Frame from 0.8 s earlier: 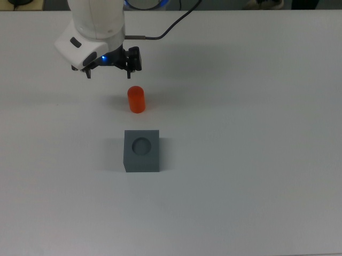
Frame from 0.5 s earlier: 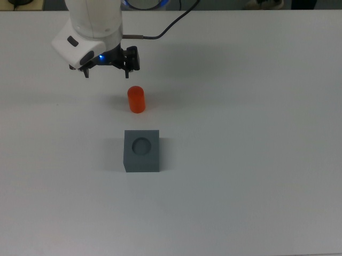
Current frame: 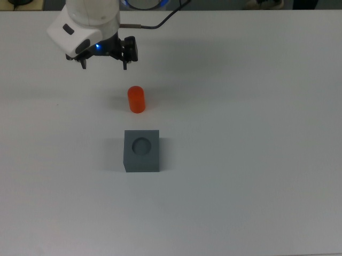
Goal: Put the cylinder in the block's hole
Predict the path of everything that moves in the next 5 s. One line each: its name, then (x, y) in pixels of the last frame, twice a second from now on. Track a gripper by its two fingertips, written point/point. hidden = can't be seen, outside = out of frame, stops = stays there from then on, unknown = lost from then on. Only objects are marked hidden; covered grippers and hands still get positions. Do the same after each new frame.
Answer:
orange cylinder: (136, 99) (136, 99) (136, 99) (137, 99) (138, 105) (134, 114) (134, 127) (138, 136) (140, 137) (140, 141) (141, 141)
gripper: (87, 66)/(124, 67) (99, 68)/(133, 66) (116, 91)/(147, 86) (128, 98)/(152, 93) (131, 102)/(148, 99) (120, 106)/(140, 104) (123, 127)/(143, 125) (126, 132)/(146, 130) (128, 134)/(148, 132) (123, 133)/(151, 130) (97, 92)/(135, 89)

